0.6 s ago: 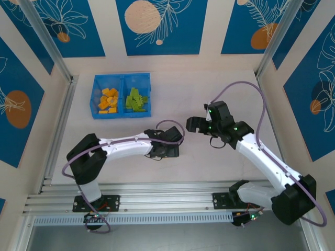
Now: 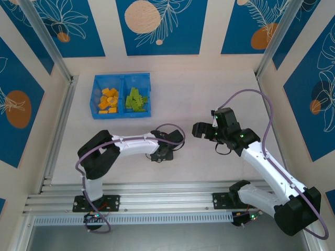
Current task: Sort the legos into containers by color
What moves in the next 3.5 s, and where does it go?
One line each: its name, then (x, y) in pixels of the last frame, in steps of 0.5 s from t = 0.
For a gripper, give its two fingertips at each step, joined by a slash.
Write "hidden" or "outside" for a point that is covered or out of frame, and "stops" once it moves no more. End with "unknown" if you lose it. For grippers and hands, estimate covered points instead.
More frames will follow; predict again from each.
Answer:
robot's left gripper: (157, 157)/(166, 156) (152, 151)/(157, 151) (122, 106)/(127, 105) (109, 84)/(115, 80) (112, 88)/(120, 84) (105, 123)/(123, 124) (91, 130)/(110, 128) (100, 121)/(118, 122)
robot's right gripper: (196, 129)/(213, 132) (187, 137)/(202, 139) (186, 135)/(200, 137) (187, 133)/(201, 135) (192, 130)/(208, 132) (217, 134)/(236, 136) (215, 122)/(233, 124) (215, 118)/(232, 119)

